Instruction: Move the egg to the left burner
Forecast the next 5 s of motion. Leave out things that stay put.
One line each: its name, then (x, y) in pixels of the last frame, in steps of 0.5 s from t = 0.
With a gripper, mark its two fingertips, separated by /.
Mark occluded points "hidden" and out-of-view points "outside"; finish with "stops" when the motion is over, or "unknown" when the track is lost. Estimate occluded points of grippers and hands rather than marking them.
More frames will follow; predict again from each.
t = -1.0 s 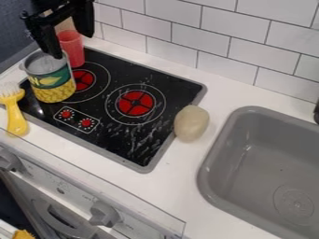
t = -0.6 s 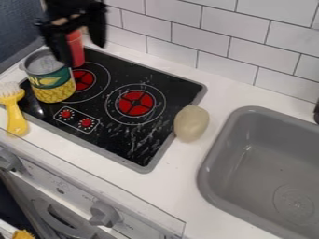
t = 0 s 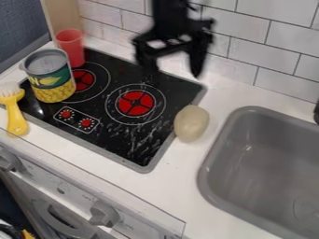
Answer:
beige toy egg: (191, 123) (192, 123) (192, 122) (193, 122) (183, 111) (159, 87) (134, 62) (109, 63) (94, 62) (92, 65) (93, 67)
toy corn can: (49, 76) (49, 76) (49, 76) (49, 76) (49, 76) (49, 76) (49, 76) (48, 76) (47, 76) (42, 78) (41, 78)
black robot gripper: (153, 84)/(196, 77) (181, 121)/(227, 123) (179, 125)/(221, 127) (176, 128)/(216, 132) (165, 121)/(203, 124) (141, 97)/(178, 97) (117, 73)/(154, 69) (94, 74)/(127, 67) (80, 74)/(111, 66) (77, 78)/(111, 70) (80, 56)/(117, 50)

